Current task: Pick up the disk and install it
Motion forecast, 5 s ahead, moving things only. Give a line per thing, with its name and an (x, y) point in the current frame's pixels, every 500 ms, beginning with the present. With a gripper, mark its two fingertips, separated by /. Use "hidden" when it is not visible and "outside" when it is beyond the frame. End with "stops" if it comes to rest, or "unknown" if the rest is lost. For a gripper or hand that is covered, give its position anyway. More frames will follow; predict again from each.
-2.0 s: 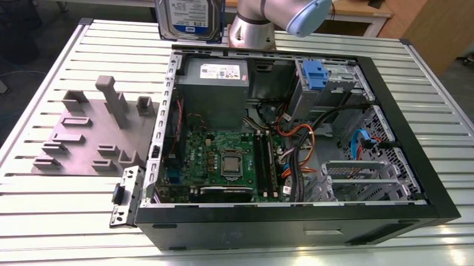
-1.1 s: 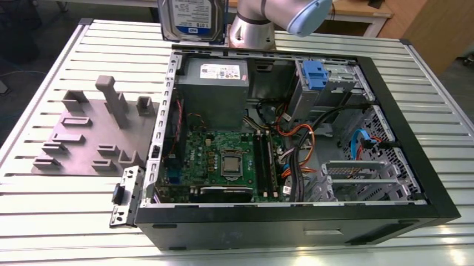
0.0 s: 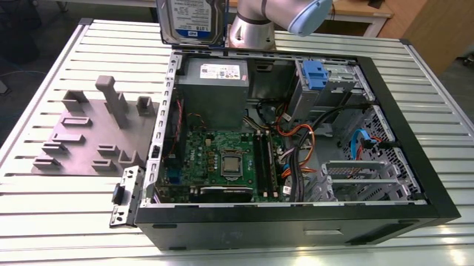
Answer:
hard disk in blue caddy: (193, 15) (195, 15) (197, 15) (198, 15) (198, 15) (198, 15) (200, 16) (205, 16) (208, 16) stops

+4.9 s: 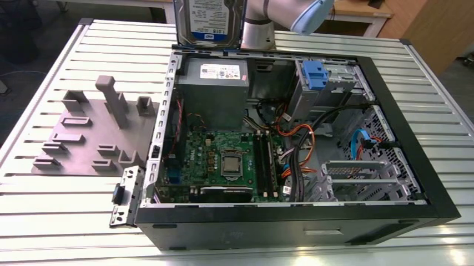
hard disk in blue caddy: (210, 16) (210, 16) (210, 16) (210, 17) (213, 17) (215, 17) (216, 17) stops

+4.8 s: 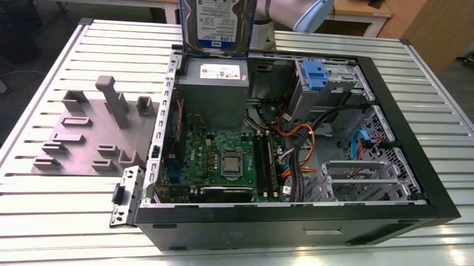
hard disk in blue caddy: (218, 19) (218, 22) (218, 25) (218, 28) (218, 28) (220, 28) (222, 29) (223, 29) (224, 30) (228, 31) (233, 33)
gripper: outside outside outside outside/(193, 4) outside/(193, 4) outside/(195, 4) outside/(197, 4) outside/(197, 5) outside/(197, 7) outside/(201, 7) outside/(210, 8)

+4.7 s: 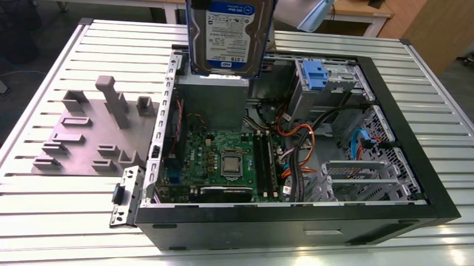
hard disk in blue caddy: (230, 32) (235, 34) (240, 35) (245, 37) (250, 39) (258, 41) (265, 42) (272, 44) (278, 45) (282, 44) (288, 45)
gripper: outside/(205, 7) outside/(213, 8) outside/(218, 9) (219, 2)/(218, 14) (225, 4)/(225, 16) (239, 5)/(239, 17) (249, 6)/(250, 17) (252, 8)/(253, 20) (254, 12)/(254, 24) (256, 10)/(257, 23) (264, 11)/(265, 24)

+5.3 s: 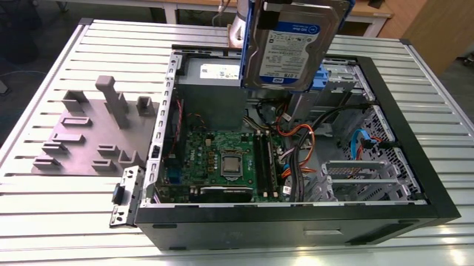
hard disk in blue caddy: (292, 47) (293, 48) (294, 49) (294, 49) (295, 53) (297, 59) (298, 65) (300, 71) (300, 74) stops
gripper: (266, 12)/(268, 25) (268, 14)/(270, 27) (268, 14)/(270, 27) (268, 14)/(270, 27) (269, 16)/(270, 29) (270, 21)/(272, 35) (271, 29)/(274, 43) (273, 38)/(275, 54) stops

